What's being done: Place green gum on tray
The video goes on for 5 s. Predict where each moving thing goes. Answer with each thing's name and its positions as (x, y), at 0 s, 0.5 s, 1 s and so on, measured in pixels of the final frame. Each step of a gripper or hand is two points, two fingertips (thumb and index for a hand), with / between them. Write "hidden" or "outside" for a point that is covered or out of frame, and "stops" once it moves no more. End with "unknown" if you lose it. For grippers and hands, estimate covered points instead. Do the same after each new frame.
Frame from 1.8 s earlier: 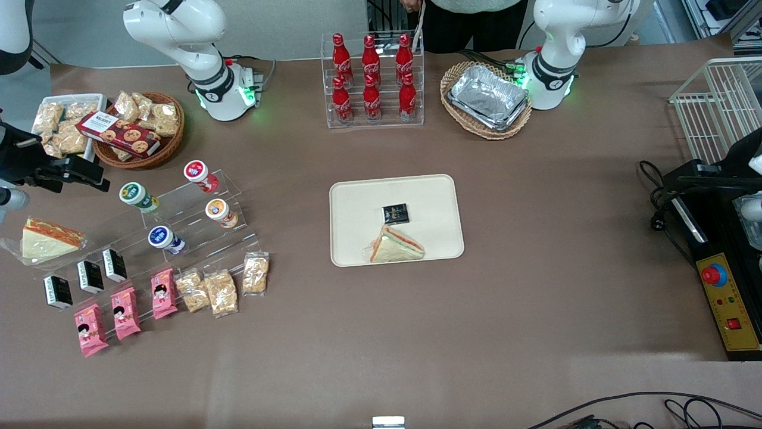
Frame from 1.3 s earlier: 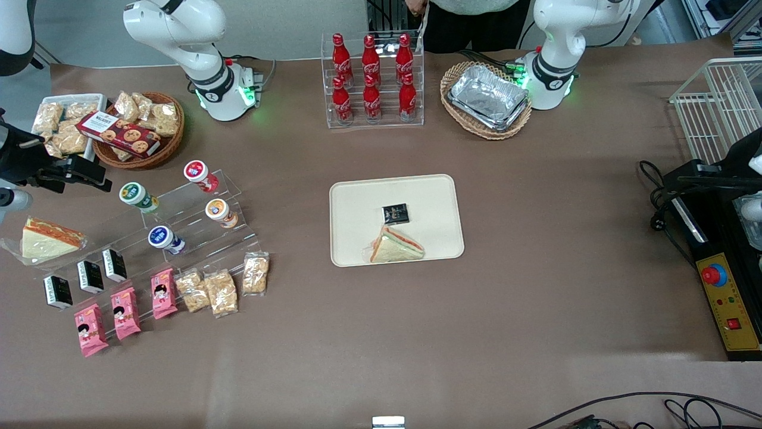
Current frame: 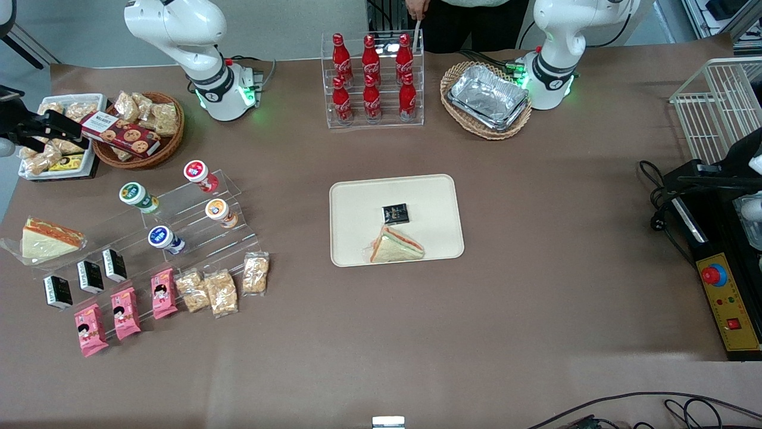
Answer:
green gum bottle: (138, 197) (138, 197) (138, 197) (138, 197) (138, 197) (138, 197) (138, 197) (138, 197) (138, 197) (133, 195) (114, 184)
gripper: (47, 149)/(87, 146) (64, 160)/(103, 157) (86, 176)/(123, 173) (99, 188)/(134, 185) (107, 195)/(141, 192) (115, 201)/(148, 198) (112, 199)/(144, 196) (115, 199)/(146, 196) (123, 199)/(147, 197) (126, 198)/(146, 196) (93, 182)/(116, 180)

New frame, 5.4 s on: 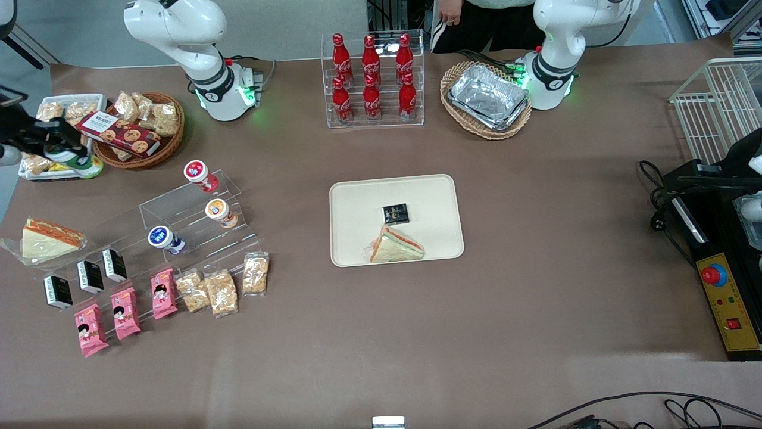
green gum bottle: (80, 161) (167, 160) hidden hidden hidden (350, 198) (349, 196) stops
person's left-side hand: (457, 20)/(451, 26) (432, 19)/(426, 25) (450, 29)/(443, 35) (439, 25)/(433, 31) (443, 30)/(437, 35) (447, 33)/(441, 39) (446, 33)/(439, 39) (446, 32)/(439, 38) (445, 29)/(438, 35) (443, 24)/(437, 30) (441, 21)/(435, 28)
gripper: (60, 156)/(87, 153) (155, 153)/(183, 153) (276, 159)/(301, 164) (331, 189)/(354, 193) (346, 197)/(365, 200) (341, 196)/(359, 200) (341, 196)/(359, 199) (344, 191)/(362, 194) (338, 192)/(366, 196) (336, 195)/(365, 200) (262, 201)/(298, 203)

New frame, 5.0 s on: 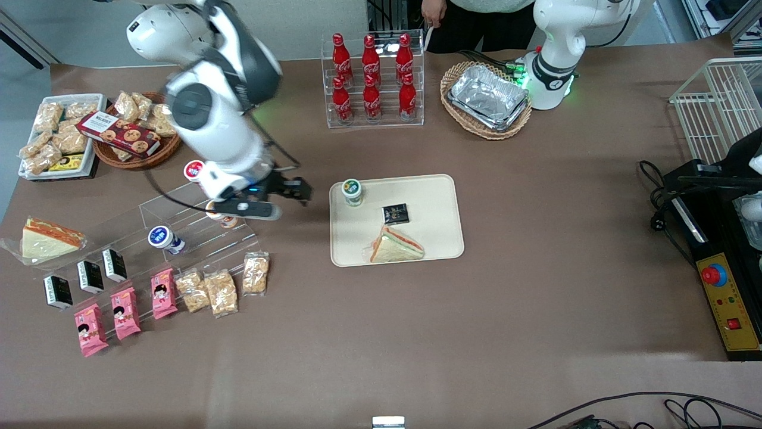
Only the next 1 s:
person's left-side hand: (442, 21)/(436, 29) (429, 19)/(423, 25) (399, 13)/(394, 19)
gripper: (268, 200)/(304, 203) (159, 220)/(198, 219) (69, 217)/(113, 219)

